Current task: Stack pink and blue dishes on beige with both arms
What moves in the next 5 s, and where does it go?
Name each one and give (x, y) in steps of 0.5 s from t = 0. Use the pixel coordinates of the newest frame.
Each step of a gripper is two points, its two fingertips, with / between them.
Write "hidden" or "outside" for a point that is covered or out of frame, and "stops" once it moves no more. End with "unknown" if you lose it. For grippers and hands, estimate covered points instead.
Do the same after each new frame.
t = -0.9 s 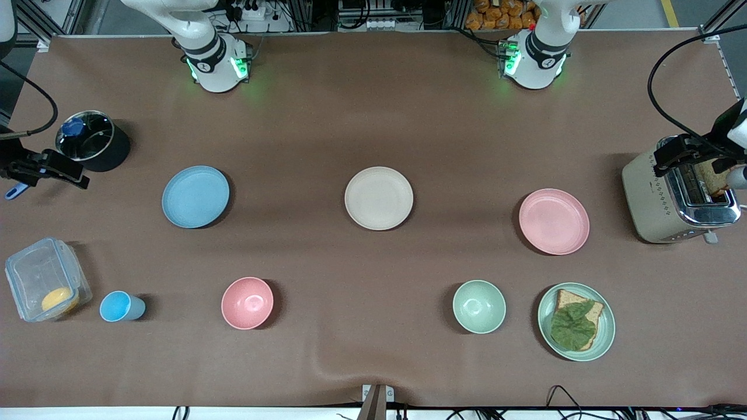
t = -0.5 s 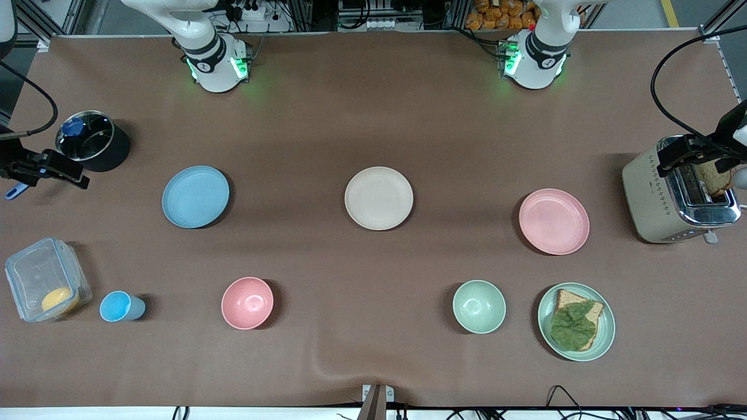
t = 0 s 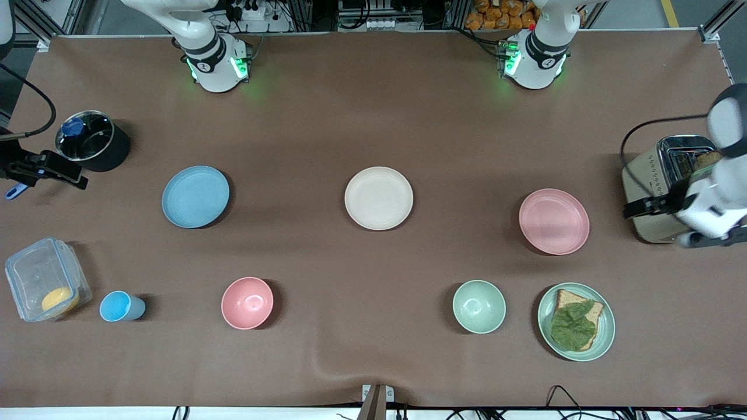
pink plate: (554, 222) (554, 222) (554, 222) (554, 223) (531, 219) (465, 203) (398, 187) (385, 191) (382, 193) stops
robot's left gripper: (625, 216)/(663, 211) (579, 213)/(611, 209) (574, 216)/(600, 212) (577, 219)/(591, 217) (576, 226)/(578, 226) (502, 218)/(503, 219) (427, 188)/(429, 189) (417, 194)/(419, 194) (414, 194)/(416, 194) stops
robot's right gripper: (38, 183)/(83, 185) (56, 194)/(96, 198) (98, 211)/(132, 211) (125, 213)/(153, 208) (143, 215)/(170, 208) (162, 213)/(178, 208) (172, 208)/(173, 208) (165, 210)/(166, 210) (158, 210)/(159, 210) stops

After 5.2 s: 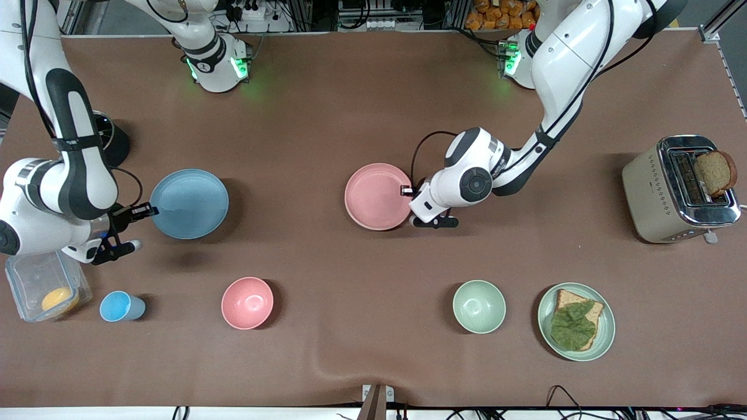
blue plate: (188, 204) (223, 204) (259, 203) (311, 195) (362, 187) (370, 191) (378, 196) stops
robot's left gripper: (408, 193)/(413, 193) (405, 206)/(433, 209) (493, 224)/(531, 221) (563, 210)/(606, 202) (586, 187)/(633, 179) (614, 178)/(663, 171) (625, 171)/(674, 165) (620, 168)/(669, 163) stops
robot's right gripper: (155, 211)/(156, 210) (165, 211)/(166, 211) (223, 204)/(224, 204) (291, 188)/(292, 188) (329, 186)/(330, 186) (343, 188)/(344, 188) (344, 194)/(353, 194) (307, 200)/(333, 199) (232, 217)/(260, 216) (158, 228)/(191, 227) (71, 195)/(113, 197)

